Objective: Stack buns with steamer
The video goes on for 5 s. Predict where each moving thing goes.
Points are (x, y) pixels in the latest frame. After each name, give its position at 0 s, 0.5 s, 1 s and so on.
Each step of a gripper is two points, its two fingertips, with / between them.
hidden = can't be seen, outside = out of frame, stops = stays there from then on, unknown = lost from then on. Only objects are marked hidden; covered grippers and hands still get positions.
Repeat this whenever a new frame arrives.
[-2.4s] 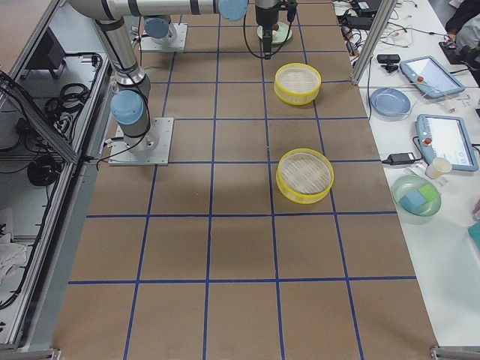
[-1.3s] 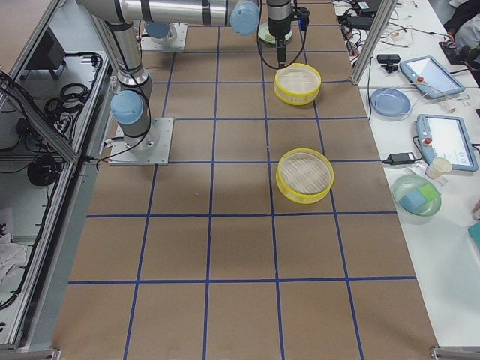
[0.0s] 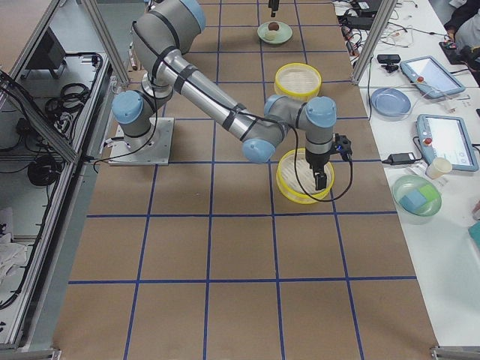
yellow steamer tray: (305, 175) (305, 175) (305, 175) (303, 175) (300, 175) (298, 172) (300, 151) (303, 129) (303, 108) (301, 89) (298, 70)
white bun: (270, 34) (270, 34) (270, 34) (279, 36) (292, 38) (302, 42) hidden hidden hidden hidden hidden
robot's left gripper: (268, 7)/(271, 16) (269, 26)/(272, 34) (269, 33)/(271, 39) (280, 28)/(280, 30) (297, 24)/(299, 24) (304, 42)/(306, 42) (299, 63)/(300, 63) (294, 67)/(300, 68) (294, 59)/(304, 60) (291, 26)/(300, 30) (280, 5)/(284, 14)
robot's right gripper: (314, 168)/(319, 188) (307, 185)/(312, 203) (303, 189)/(308, 206) (302, 196)/(305, 205) (303, 199)/(303, 201) (303, 194)/(303, 196) (305, 182)/(305, 184) (312, 154)/(312, 156) (305, 122)/(305, 124) (298, 91)/(298, 92) (295, 75)/(295, 76)

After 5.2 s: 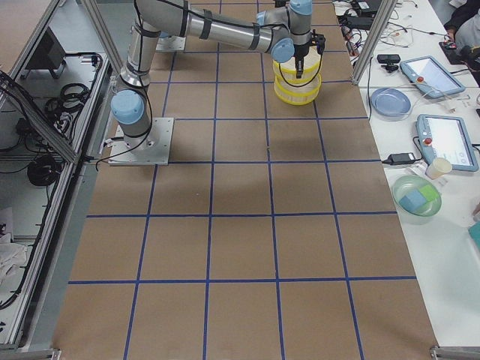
yellow steamer tray: (297, 62) (300, 67) (301, 71) stops
robot's left gripper: (275, 8)/(278, 17) (270, 20)/(271, 29) (268, 20)/(270, 30) (270, 21)/(272, 30) (270, 24)/(273, 31) (271, 28)/(272, 30) (277, 21)/(278, 22) (280, 14)/(281, 15) outside outside outside
robot's right gripper: (298, 77)/(298, 78) (301, 82)/(301, 83) (300, 83)/(300, 84) (301, 85)/(301, 86) (300, 89)/(300, 91) (300, 88)/(300, 90) (300, 87)/(300, 88) (298, 90)/(298, 91) stops

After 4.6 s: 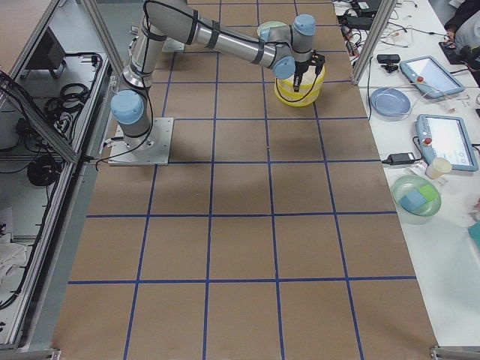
brown bun: hidden hidden hidden hidden hidden (299, 17) (300, 34) (301, 52) (299, 62) (298, 68) (298, 68)
robot's left gripper: outside outside outside outside (284, 4)/(285, 5) (298, 20)/(299, 20) (304, 41)/(305, 40) (300, 56)/(302, 55) (294, 55)/(305, 53) (296, 37)/(309, 35) (286, 6)/(292, 10)
robot's right gripper: (297, 90)/(297, 92) (297, 89)/(297, 92) (300, 85)/(298, 92) (297, 64)/(296, 74) (269, 38)/(267, 49) (264, 34)/(263, 48) (265, 35)/(268, 49) stops

